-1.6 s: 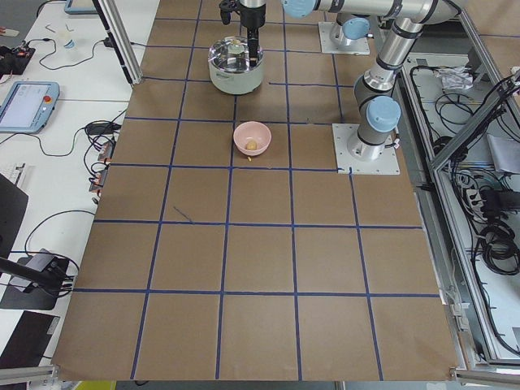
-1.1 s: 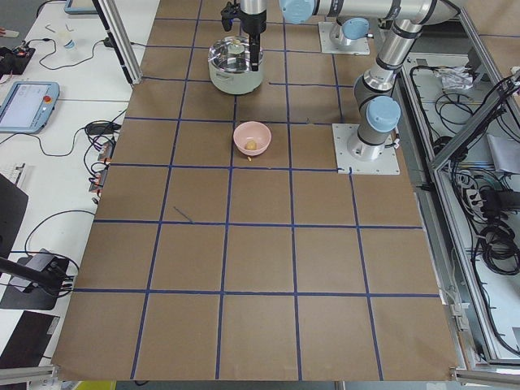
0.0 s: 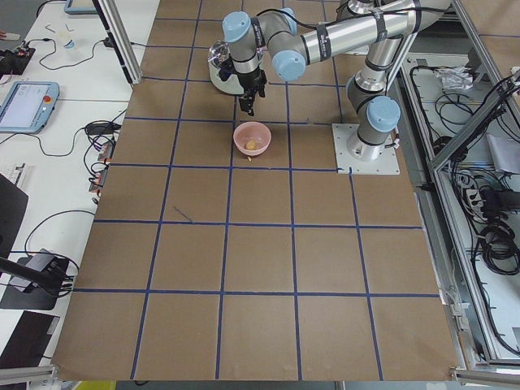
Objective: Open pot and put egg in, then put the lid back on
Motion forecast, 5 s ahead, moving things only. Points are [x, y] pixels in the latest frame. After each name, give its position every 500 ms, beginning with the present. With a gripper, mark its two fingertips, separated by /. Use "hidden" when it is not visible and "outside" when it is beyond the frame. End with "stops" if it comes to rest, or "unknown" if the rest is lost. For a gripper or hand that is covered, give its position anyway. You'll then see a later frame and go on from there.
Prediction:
glass pot lid: [235, 53] [235, 53] [235, 53] [235, 53] [235, 53] [235, 53] [235, 53] [235, 52] [235, 51] [236, 39] [236, 26]
robot's left gripper: [253, 116]/[263, 99] [247, 129]/[263, 116] [246, 136]/[266, 128] [248, 140]/[269, 133] [248, 139]/[269, 135] [243, 143]/[263, 141] [241, 142]/[262, 141] [241, 142]/[262, 140] [241, 143]/[262, 141] stops
robot's right gripper: outside [251, 13]/[253, 3] [237, 39]/[241, 29] [233, 48]/[236, 38] [234, 52]/[237, 43] [234, 52]/[237, 43] [235, 52]/[237, 44] [235, 52]/[237, 46] [235, 49]/[236, 43] [235, 40]/[237, 35] [235, 20]/[237, 15]

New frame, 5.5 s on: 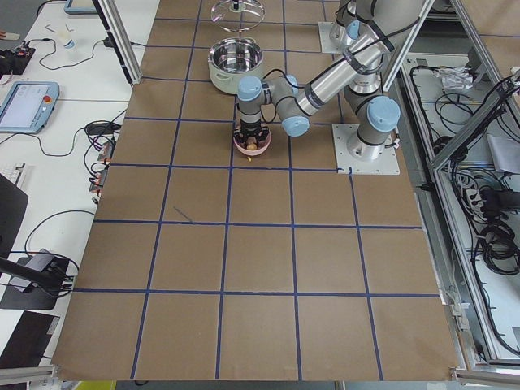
brown egg: [252, 146] [251, 143] [251, 140] [248, 130] [240, 101] [233, 73] [228, 58] stops
robot's left gripper: [247, 147]/[257, 146] [246, 148]/[257, 146] [246, 145]/[256, 144] [242, 132]/[253, 130] [233, 103]/[243, 99] [226, 75]/[234, 70] [222, 59]/[228, 53] stops
robot's right gripper: [236, 10]/[238, 4] [241, 6]/[242, 0] [243, 2]/outside stops

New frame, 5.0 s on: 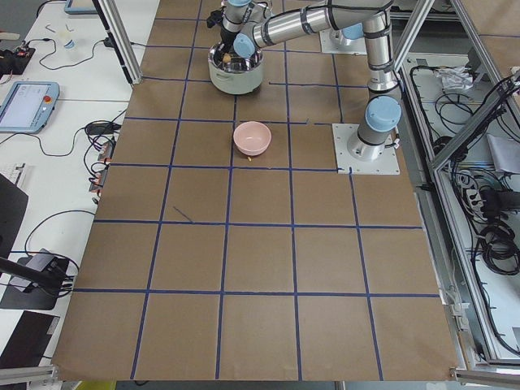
glass pot lid: [246, 9] [246, 9] [246, 10] [242, 24] [239, 37] [236, 46] [236, 49] stops
robot's left gripper: [220, 61]/[225, 55] [218, 58]/[226, 49] [224, 58]/[232, 47] [236, 68]/[242, 54] [246, 62]/[249, 47] [254, 56]/[256, 40] stops
robot's right gripper: [245, 3]/outside [246, 4]/outside [246, 4]/outside [245, 8]/[247, 2] [239, 27]/[241, 22] [235, 45]/[238, 39] [235, 47]/[237, 42] [235, 49]/[238, 43] stops

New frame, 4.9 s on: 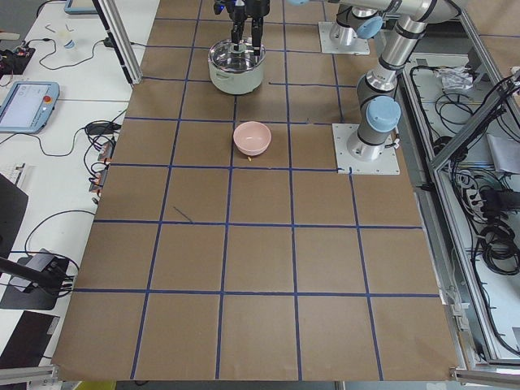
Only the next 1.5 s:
robot's right gripper: [237, 51]/[239, 45] [235, 50]/[239, 42] [231, 33]/[236, 24] [241, 8]/outside

